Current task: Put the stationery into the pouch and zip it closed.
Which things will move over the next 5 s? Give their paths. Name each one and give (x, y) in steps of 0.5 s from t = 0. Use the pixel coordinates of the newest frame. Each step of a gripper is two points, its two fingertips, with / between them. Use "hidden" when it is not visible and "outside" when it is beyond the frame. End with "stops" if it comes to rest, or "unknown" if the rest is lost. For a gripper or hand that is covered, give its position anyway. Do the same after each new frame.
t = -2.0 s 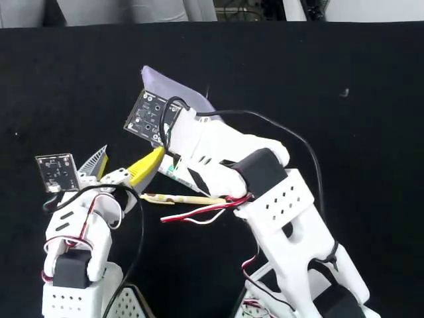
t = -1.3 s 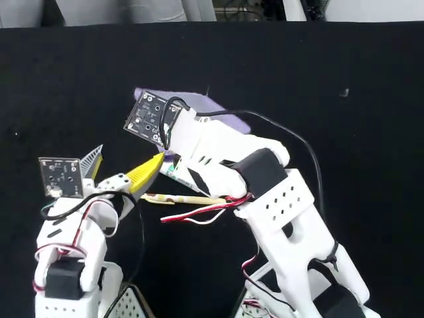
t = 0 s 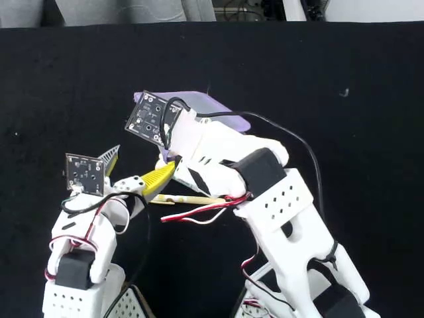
purple mesh zipper pouch: (189, 122) (185, 113) (189, 120) (189, 121) (190, 121) (191, 122) (190, 122) (185, 120) (170, 116) (160, 121) (159, 121)
left gripper: (120, 145)/(175, 162) (113, 138)/(171, 152) (116, 141)/(164, 153) (111, 137)/(151, 142) (112, 135)/(161, 143) (120, 142)/(169, 149) (128, 146)/(176, 154) (132, 142)/(168, 149) (133, 139)/(143, 140) (125, 140)/(131, 141) (1, 173)/(7, 173)

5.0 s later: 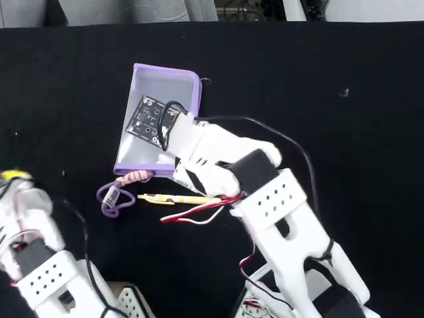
purple mesh zipper pouch: (159, 121) (159, 121) (159, 121) (157, 119) (157, 115) (157, 112) (161, 107) (166, 101) stops
left gripper: (1, 173)/(7, 173) (4, 192)/(9, 192) (7, 211)/(12, 211) (8, 220)/(13, 220) (8, 220)/(13, 220) (8, 220)/(13, 220) (7, 217)/(13, 217) (14, 208)/(20, 208) (39, 193)/(46, 194) (16, 209)/(22, 208) (15, 210)/(21, 209)
right gripper: (163, 145)/(169, 136) (150, 161)/(156, 148) (137, 177)/(143, 160) (130, 185)/(135, 167) (127, 180)/(130, 167) (123, 176)/(125, 168) (124, 161)/(127, 155) (130, 145)/(136, 136) (138, 157)/(151, 134) (129, 175)/(138, 154) (126, 168)/(132, 153)

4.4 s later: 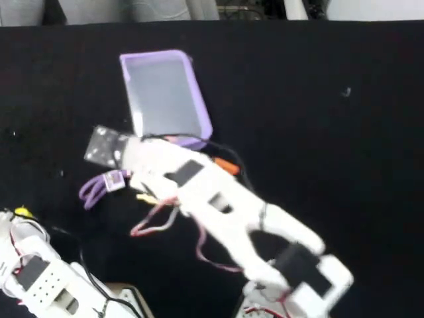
purple mesh zipper pouch: (166, 101) (166, 100) (166, 98) (165, 98) (168, 91) (170, 88) (170, 86) (166, 93) (169, 123) (172, 133) (170, 128)
left gripper: (16, 209)/(22, 208) (15, 210)/(21, 209) (15, 210)/(20, 210) (21, 208)/(27, 207) (55, 195)/(61, 195) (85, 193)/(92, 193) (96, 193)/(102, 193) (95, 191)/(101, 191) (94, 189)/(100, 190) (94, 189)/(100, 190) (112, 195)/(120, 196)
right gripper: (129, 176)/(139, 154) (127, 169)/(134, 153) (124, 162)/(128, 153) (120, 129)/(123, 123) (123, 96)/(128, 90) (128, 79)/(132, 74) (131, 73)/(135, 69) (134, 69)/(139, 64) (152, 99)/(157, 95) (153, 113)/(158, 108) (144, 116)/(149, 112)

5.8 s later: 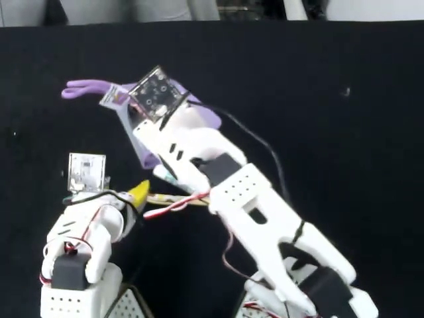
purple mesh zipper pouch: (165, 119) (163, 116) (161, 114) (160, 110) stops
left gripper: (109, 177)/(148, 180) (106, 167)/(147, 169) (104, 157)/(145, 158) (104, 148)/(144, 151) (106, 142)/(143, 149) (113, 146)/(145, 152) (115, 154)/(156, 163) (106, 149)/(149, 154) (109, 148)/(151, 155) (108, 148)/(150, 156) (102, 147)/(144, 155)
right gripper: (134, 112)/(139, 107) (132, 113)/(137, 109) (131, 115)/(135, 110) (131, 115)/(135, 110) (131, 116)/(136, 111) (131, 116)/(136, 111) (131, 116)/(136, 111) (131, 116)/(136, 112) (131, 113)/(136, 109) (127, 117)/(132, 113) (126, 121)/(131, 116)

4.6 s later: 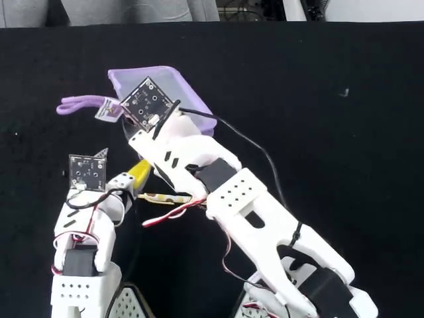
purple mesh zipper pouch: (162, 110) (162, 110) (162, 110) (160, 111) (159, 112) (158, 112) (157, 112) stops
left gripper: (108, 148)/(150, 156) (100, 147)/(142, 154) (106, 147)/(148, 157) (106, 147)/(148, 158) (104, 147)/(146, 158) (103, 147)/(146, 158) (99, 147)/(141, 157) (89, 146)/(131, 153) stops
right gripper: (126, 119)/(131, 114) (126, 121)/(131, 117) (125, 120)/(129, 115) (121, 125)/(126, 120) (123, 128)/(127, 123) (124, 129)/(129, 124) (123, 129)/(127, 125) (122, 130)/(127, 125) (125, 127)/(130, 123) stops

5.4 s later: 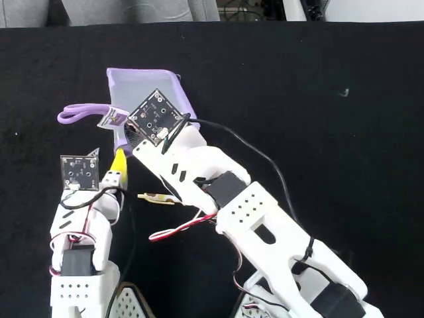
purple mesh zipper pouch: (150, 110) (150, 109) (140, 108) (128, 105) (125, 104) (133, 101) (144, 97) (153, 94) (157, 96) stops
left gripper: (99, 148)/(120, 148) (109, 143)/(120, 144) (95, 138)/(100, 138) (78, 136)/(83, 136) (74, 136)/(79, 136) (81, 138)/(93, 139) (92, 143)/(115, 143) (102, 144)/(134, 145) (104, 135)/(136, 134) (106, 134)/(140, 134) (108, 135)/(141, 136)
right gripper: (128, 125)/(132, 121) (128, 125)/(132, 121) (132, 123)/(137, 119) (155, 110)/(160, 106) (179, 97)/(184, 94) (189, 92)/(194, 89) (192, 91)/(197, 87) (194, 89)/(199, 86) (194, 90)/(199, 86) stops

